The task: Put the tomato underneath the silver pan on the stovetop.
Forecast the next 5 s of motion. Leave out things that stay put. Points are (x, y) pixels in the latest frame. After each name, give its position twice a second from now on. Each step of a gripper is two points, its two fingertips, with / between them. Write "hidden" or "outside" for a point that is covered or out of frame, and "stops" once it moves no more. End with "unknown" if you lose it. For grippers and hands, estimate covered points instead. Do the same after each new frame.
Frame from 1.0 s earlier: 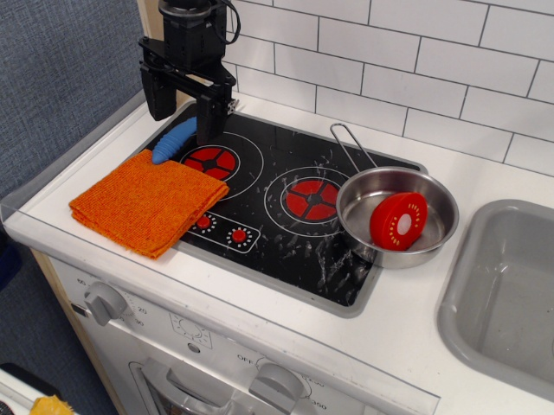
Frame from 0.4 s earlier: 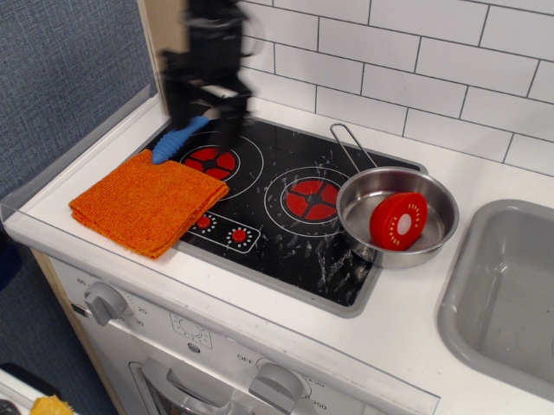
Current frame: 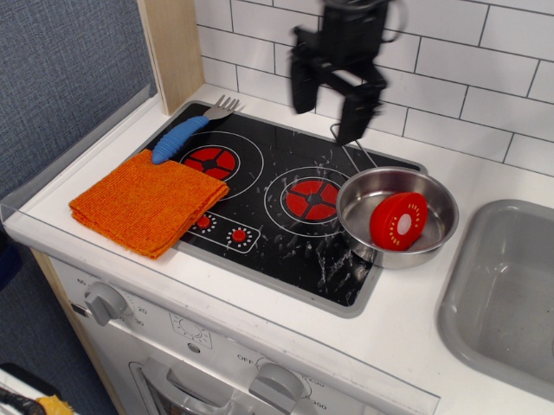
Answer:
red toy tomato half: (399, 221) (399, 221) (399, 222) (400, 229) (375, 133) (311, 180) (248, 227) (272, 245) (275, 249) stops
black robot gripper: (302, 110)/(345, 142) (355, 159)/(400, 199) (383, 198)/(427, 240) (383, 209)/(413, 237) (355, 116)/(384, 137) (291, 164)/(320, 185) (228, 212)/(256, 233) (256, 228)/(281, 251) (251, 225)/(297, 265) (256, 217)/(306, 257) (261, 210)/(315, 248)

